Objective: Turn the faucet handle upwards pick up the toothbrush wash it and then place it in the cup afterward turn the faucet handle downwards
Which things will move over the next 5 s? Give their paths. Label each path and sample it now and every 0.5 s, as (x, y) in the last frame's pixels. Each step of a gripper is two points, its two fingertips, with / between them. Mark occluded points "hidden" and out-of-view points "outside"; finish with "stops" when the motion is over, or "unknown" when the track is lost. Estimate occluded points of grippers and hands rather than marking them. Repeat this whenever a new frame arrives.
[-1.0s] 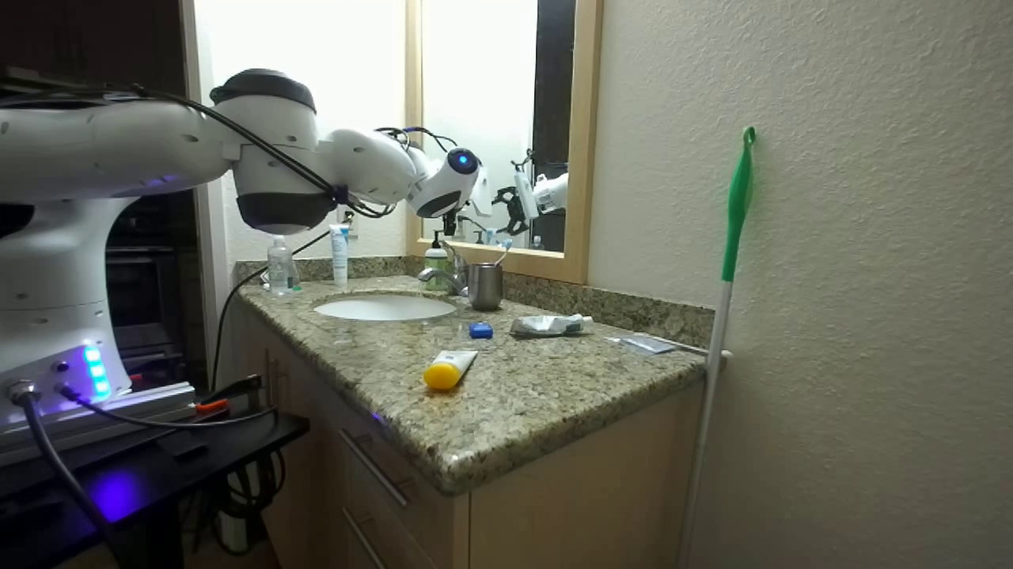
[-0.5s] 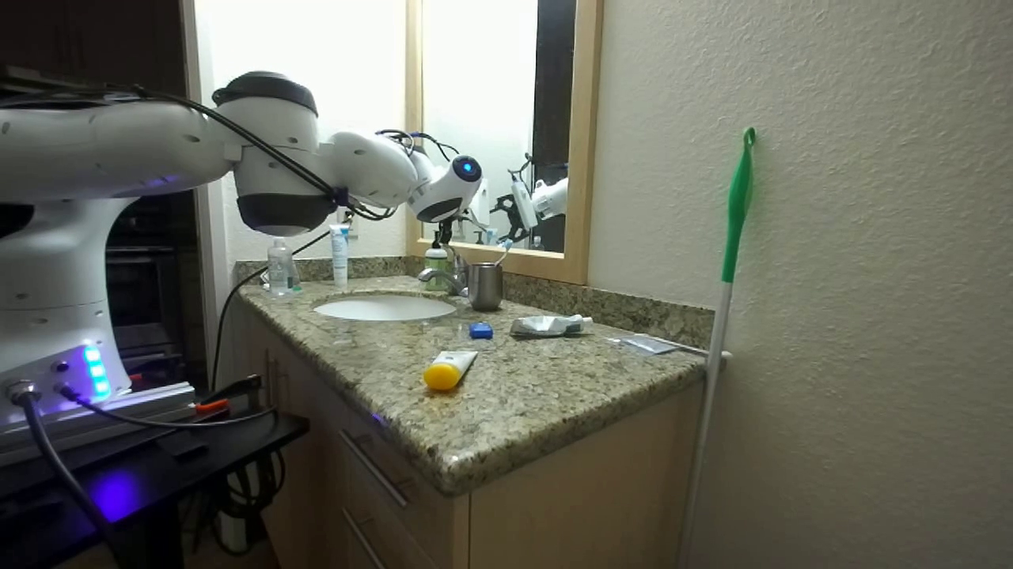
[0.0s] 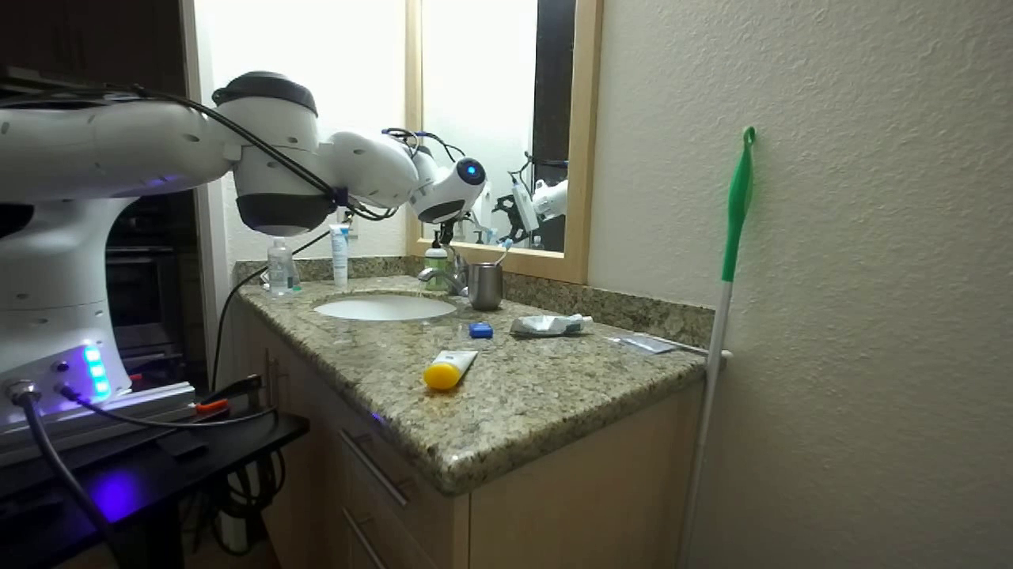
gripper: (443, 213)/(442, 240) (446, 213)/(443, 240) (452, 222)/(442, 246) (451, 224)/(444, 249) (457, 241)/(452, 266) (455, 247)/(451, 272) (455, 247)/(450, 272) (460, 222)/(461, 249) (449, 222)/(449, 249) (430, 218)/(433, 246) (427, 222)/(430, 249)

